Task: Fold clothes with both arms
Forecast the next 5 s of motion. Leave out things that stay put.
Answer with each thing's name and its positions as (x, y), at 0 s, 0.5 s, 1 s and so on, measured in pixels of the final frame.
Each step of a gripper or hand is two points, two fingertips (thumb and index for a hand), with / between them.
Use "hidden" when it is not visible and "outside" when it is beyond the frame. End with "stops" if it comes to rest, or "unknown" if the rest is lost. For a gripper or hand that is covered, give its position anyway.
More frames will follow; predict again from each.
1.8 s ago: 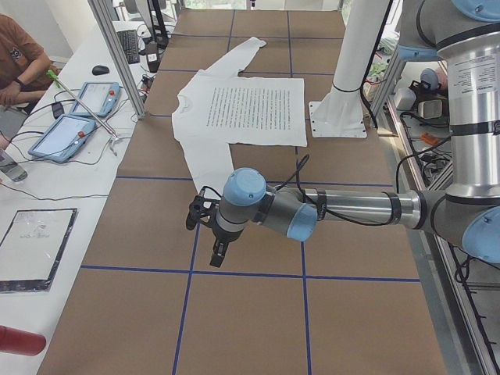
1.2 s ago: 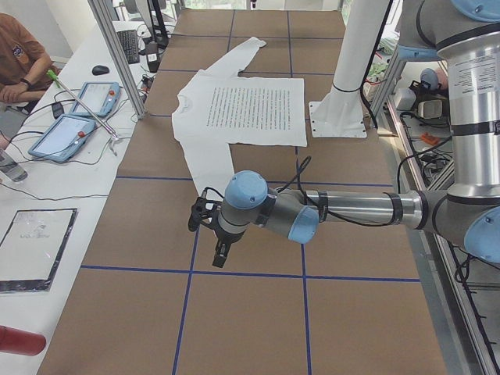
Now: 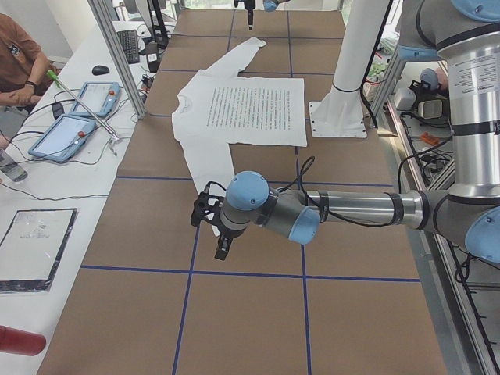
robot's right gripper: (251, 30)/(252, 25) (250, 36)/(250, 31) (250, 38)/(250, 33) (251, 40)/(251, 35) (252, 40)/(252, 37) (252, 39)/(252, 39) (248, 38)/(248, 38) (239, 35)/(239, 35) (221, 43)/(221, 43) (211, 64)/(211, 64) (216, 93)/(217, 93)

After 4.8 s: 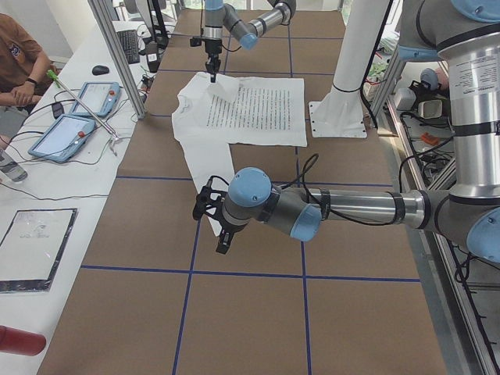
human hand on the left: (25, 93)/(33, 99) (25, 93)/(33, 100) (25, 94)/(33, 100) (25, 94)/(33, 100) (25, 94)/(33, 100) (25, 94)/(33, 100) (25, 94)/(33, 100) (25, 94)/(33, 100) (25, 94)/(33, 100) (26, 98)/(32, 105) (28, 105)/(32, 111)
human hand on the right: (13, 91)/(15, 103) (15, 91)/(16, 102) (17, 91)/(16, 101) (17, 91)/(16, 101) (17, 91)/(16, 100) (17, 90)/(16, 100) (17, 90)/(16, 100) (15, 91)/(16, 101) (11, 92)/(16, 103) (27, 81)/(33, 91) (51, 66)/(55, 73)
robot's left gripper: (221, 246)/(230, 219) (222, 245)/(231, 218) (222, 245)/(231, 218) (222, 245)/(231, 218) (222, 245)/(231, 218) (222, 246)/(231, 219) (222, 247)/(231, 220) (223, 248)/(230, 221) (219, 246)/(223, 221) (218, 240)/(221, 219) (216, 238)/(218, 220)
robot's right gripper: (213, 82)/(213, 82) (221, 106)/(221, 106) (225, 116)/(225, 116) (228, 121)/(229, 121) (228, 122)/(228, 122) (223, 124)/(223, 124) (220, 126)/(222, 124) (213, 109)/(220, 107) (216, 73)/(224, 71) (223, 58)/(230, 55) (228, 54)/(234, 51)

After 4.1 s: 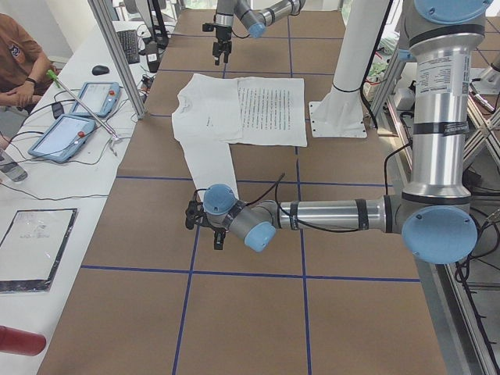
human hand on the left: (25, 94)/(33, 100) (27, 100)/(32, 106) (28, 106)/(32, 113) (24, 119)/(25, 126) (18, 128)/(18, 136) (20, 127)/(20, 135) (22, 125)/(22, 133) (24, 123)/(23, 131) outside outside outside
human hand on the right: (10, 92)/(16, 104) (33, 77)/(38, 86) (56, 63)/(61, 69) outside outside outside outside outside outside outside outside
robot's left gripper: (220, 243)/(223, 219) (218, 239)/(220, 219) (215, 237)/(218, 220) (214, 235)/(216, 218) (212, 235)/(214, 219) (211, 236)/(213, 220) (213, 237)/(215, 222) (217, 238)/(219, 225) (218, 236)/(219, 229) (216, 223)/(216, 223) (214, 178)/(214, 177)
robot's right gripper: (217, 67)/(225, 65) (225, 56)/(232, 53) (228, 54)/(235, 51) (230, 51)/(236, 48) (231, 49)/(237, 46) (232, 47)/(238, 44) (232, 47)/(239, 44) (232, 47)/(238, 43) (232, 46)/(238, 43) (232, 47)/(238, 44) (232, 43)/(237, 40)

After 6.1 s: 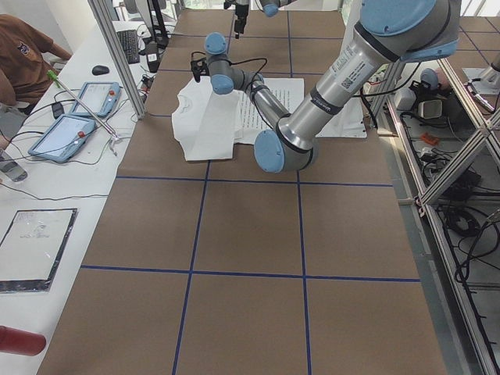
human hand on the left: outside outside outside outside (43, 86)/(47, 91) (37, 90)/(42, 96) (35, 92)/(41, 98) (38, 89)/(44, 95) (56, 63)/(63, 69) (60, 57)/(67, 63) (60, 59)/(66, 64)
robot's left gripper: (217, 86)/(217, 86) (221, 72)/(221, 72) (230, 69)/(230, 69) (237, 70)/(237, 70) (239, 69)/(239, 69) (241, 66)/(241, 66) (243, 64)/(243, 63) (244, 61)/(243, 50) (244, 74)/(243, 63) (249, 89)/(249, 78) (249, 102)/(249, 91)
robot's right gripper: (237, 39)/(242, 34) (238, 39)/(243, 34) (239, 39)/(243, 34) (238, 38)/(243, 33) (238, 38)/(243, 33) (238, 37)/(243, 32) (238, 36)/(243, 31) (239, 35)/(244, 31) (242, 38)/(249, 35) (253, 53)/(262, 50) (271, 67)/(280, 63)

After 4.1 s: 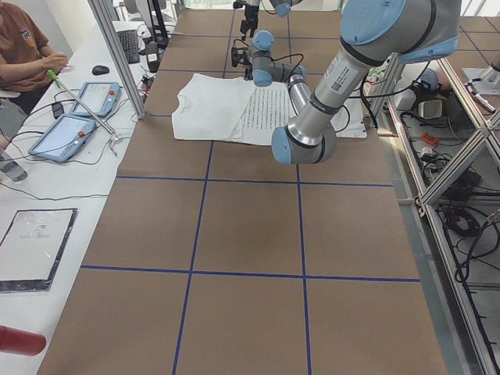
human hand on the left: (60, 56)/(67, 63) (60, 58)/(67, 63) (60, 59)/(66, 64) (59, 61)/(65, 66) (58, 64)/(63, 68) (58, 63)/(64, 67) (58, 63)/(64, 66) (57, 65)/(63, 69) (57, 68)/(61, 71) stops
human hand on the right: (56, 55)/(66, 59) (56, 56)/(65, 61) (56, 58)/(64, 63) (56, 60)/(63, 64) (56, 60)/(63, 65) (56, 60)/(64, 64) (56, 60)/(64, 64) (56, 61)/(63, 66) stops
robot's left gripper: (245, 78)/(244, 68) (250, 93)/(250, 82) (248, 104)/(249, 93) (249, 106)/(249, 94) (249, 105)/(249, 92) (249, 103)/(249, 91) (250, 103)/(250, 90) (250, 102)/(250, 90) (253, 106)/(252, 93) (282, 124)/(278, 113) (303, 140)/(297, 131)
robot's right gripper: (243, 41)/(251, 38) (257, 56)/(266, 53) (276, 69)/(285, 66) (287, 75)/(297, 71) (291, 79)/(301, 75) (295, 81)/(303, 77) (299, 82)/(306, 78) (302, 81)/(303, 80) stops

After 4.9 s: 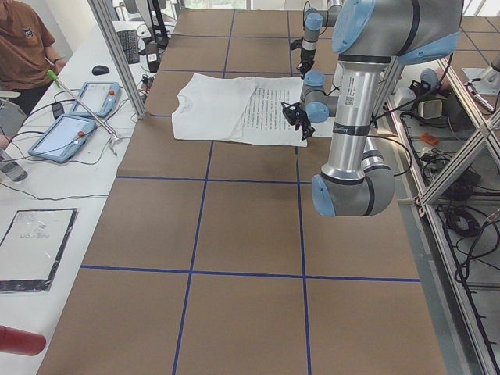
white long-sleeved shirt: (238, 110) (238, 110) (238, 110) (238, 110) (239, 110) (239, 110) (240, 110) (242, 110) (238, 109) (231, 109) (225, 109)
human hand on the left: (55, 70)/(60, 73) (52, 72)/(57, 77) (49, 75)/(53, 80) (46, 78)/(50, 84) (43, 73)/(48, 79) (40, 68)/(46, 74) (43, 72)/(49, 77) (47, 77)/(52, 82) (49, 80)/(53, 84) stops
human hand on the right: (57, 63)/(62, 68) (53, 65)/(59, 71) (49, 67)/(55, 73) (45, 69)/(52, 76) (45, 68)/(53, 75) (46, 67)/(54, 74) (51, 67)/(58, 73) (57, 66)/(63, 70) stops
robot's left gripper: (302, 139)/(296, 130) (307, 147)/(301, 138) (309, 147)/(303, 140) (309, 147)/(305, 141) (308, 145)/(306, 143) (307, 141)/(307, 141) (309, 136)/(309, 136) (311, 137)/(311, 137) (303, 121)/(303, 121) (270, 104)/(270, 104) (232, 104)/(232, 104)
robot's right gripper: (302, 79)/(303, 79) (302, 79)/(303, 79) (302, 78)/(302, 78) (302, 78)/(302, 78) (302, 77)/(302, 77) (302, 77)/(302, 77) (303, 75)/(304, 75) (307, 74)/(307, 74) (301, 67)/(301, 67) (280, 60)/(280, 60) (246, 57)/(246, 56)

